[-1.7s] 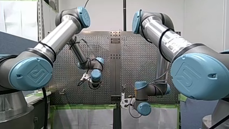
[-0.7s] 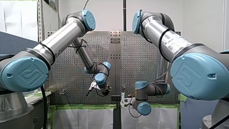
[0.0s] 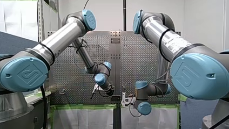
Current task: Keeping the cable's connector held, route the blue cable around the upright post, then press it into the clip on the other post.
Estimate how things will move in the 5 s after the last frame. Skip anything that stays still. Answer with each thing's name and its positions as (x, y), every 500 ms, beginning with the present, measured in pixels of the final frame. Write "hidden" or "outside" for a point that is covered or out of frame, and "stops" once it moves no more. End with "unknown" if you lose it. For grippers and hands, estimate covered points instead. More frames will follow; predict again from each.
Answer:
robot's left gripper: (113, 94) (112, 93) (113, 90) (116, 90) (121, 92) (120, 91) (120, 91) (118, 91) (117, 90) stops
robot's right gripper: (132, 98) (134, 98) (134, 98) (131, 98) (131, 98) (131, 98) (131, 98) (131, 99) (134, 98) (137, 96) (138, 94)

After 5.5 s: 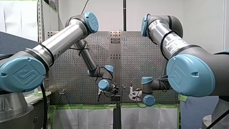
thin blue cable: (86, 89) (86, 89) (87, 89) (88, 89) (89, 90) (90, 90) (91, 91) (92, 93) (95, 97) (98, 102) (102, 106)
robot's left gripper: (118, 91) (118, 89) (118, 88) (118, 85) (116, 84) (115, 85) (114, 91) (113, 90) (110, 87) (110, 87) (113, 85)
robot's right gripper: (139, 92) (141, 93) (140, 92) (142, 90) (144, 88) (145, 87) (145, 87) (147, 86) (149, 85) stops

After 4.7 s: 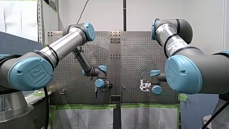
thin blue cable: (99, 104) (103, 107) (107, 111) (109, 111) stops
robot's left gripper: (112, 85) (114, 87) (118, 91) (115, 94) (118, 90) (121, 89) (122, 89) (122, 89) (125, 84) (120, 79) (115, 77)

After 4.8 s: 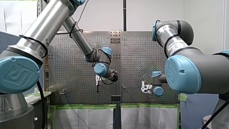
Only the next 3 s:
robot's left gripper: (117, 78) (112, 74) (105, 72) (105, 67) stops

